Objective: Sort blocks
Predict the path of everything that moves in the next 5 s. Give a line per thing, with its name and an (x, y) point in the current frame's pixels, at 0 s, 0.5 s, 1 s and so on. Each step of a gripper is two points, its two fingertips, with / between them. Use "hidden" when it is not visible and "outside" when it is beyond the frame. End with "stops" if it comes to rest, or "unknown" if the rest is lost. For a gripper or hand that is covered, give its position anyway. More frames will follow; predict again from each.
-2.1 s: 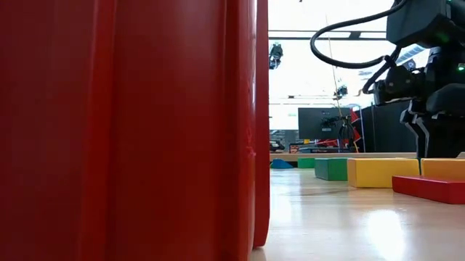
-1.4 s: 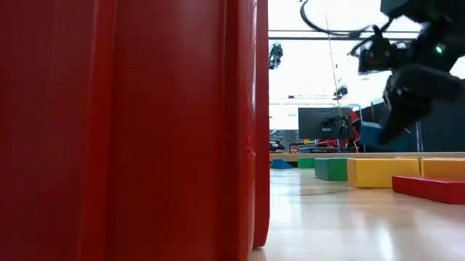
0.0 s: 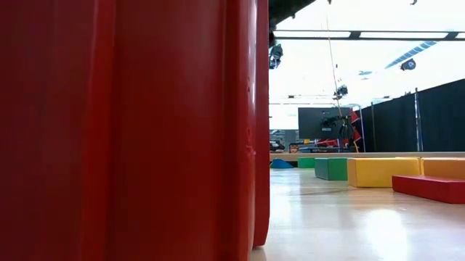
black robot gripper: (236, 38)/(246, 42) (229, 36)/(243, 42) (255, 62)/(269, 65) (281, 87)/(294, 89) (295, 111)/(305, 111) (289, 133)/(296, 133) (283, 155)/(287, 154) (281, 160)/(286, 159) (280, 168)/(285, 167) stops

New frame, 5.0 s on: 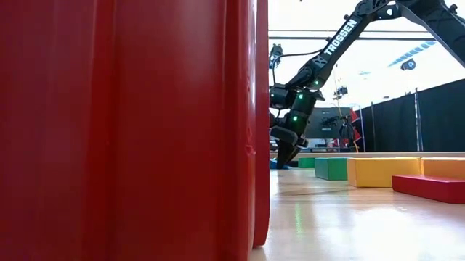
black robot gripper: (278, 169)/(281, 167) (282, 163)/(285, 161) (271, 132)/(276, 132) (258, 98)/(264, 99) (246, 64)/(251, 66) (234, 45)/(246, 48) (257, 60)/(266, 63) (282, 95)/(290, 97) (304, 127)/(314, 128) (324, 145)/(339, 145) (330, 158)/(347, 156)

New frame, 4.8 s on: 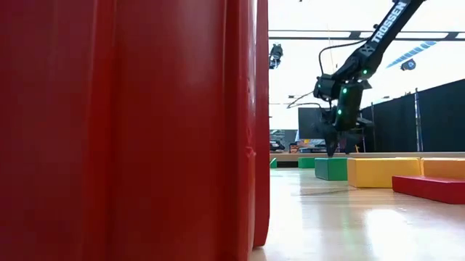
black robot gripper: (330, 157)/(347, 154) (329, 160)/(346, 157) (336, 162)/(353, 160) (341, 164)/(357, 163) (342, 164)/(354, 163) (342, 164)/(350, 163) (337, 159)/(341, 159) (336, 164)/(346, 164) (332, 168)/(347, 167) (332, 168)/(342, 167) (327, 149)/(335, 150)

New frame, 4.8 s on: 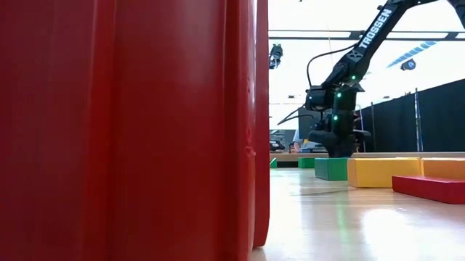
black robot gripper: (334, 167)/(342, 167) (315, 123)/(324, 126) (296, 93)/(306, 97) (277, 85)/(287, 89) (258, 77)/(268, 81) (256, 82)/(265, 83) (274, 104)/(283, 104) (276, 116)/(283, 120) (266, 128)/(273, 132) (256, 140)/(262, 143) (250, 151)/(256, 154)

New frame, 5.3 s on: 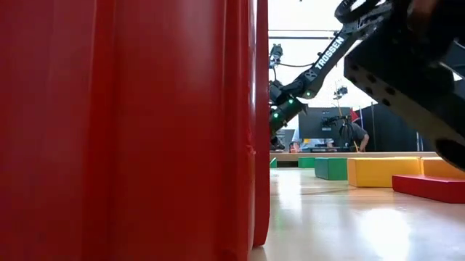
black robot gripper: (248, 157)/(255, 159) (247, 163)/(253, 164) (248, 164)/(254, 165) (247, 165)/(253, 166) (246, 167)/(251, 167) (247, 167)/(252, 167) (252, 167)/(256, 167) (254, 166)/(259, 166) (250, 157)/(254, 158) (241, 150)/(245, 151) (245, 145)/(249, 147)

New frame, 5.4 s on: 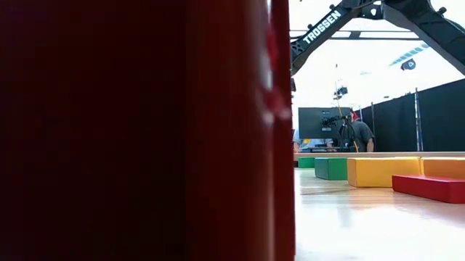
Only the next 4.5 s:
black robot gripper: (248, 141)/(252, 143) (254, 143)/(259, 144) (255, 151)/(259, 153) (257, 159)/(261, 160) (257, 164)/(261, 165) (254, 165)/(259, 166) (252, 166)/(256, 167) stops

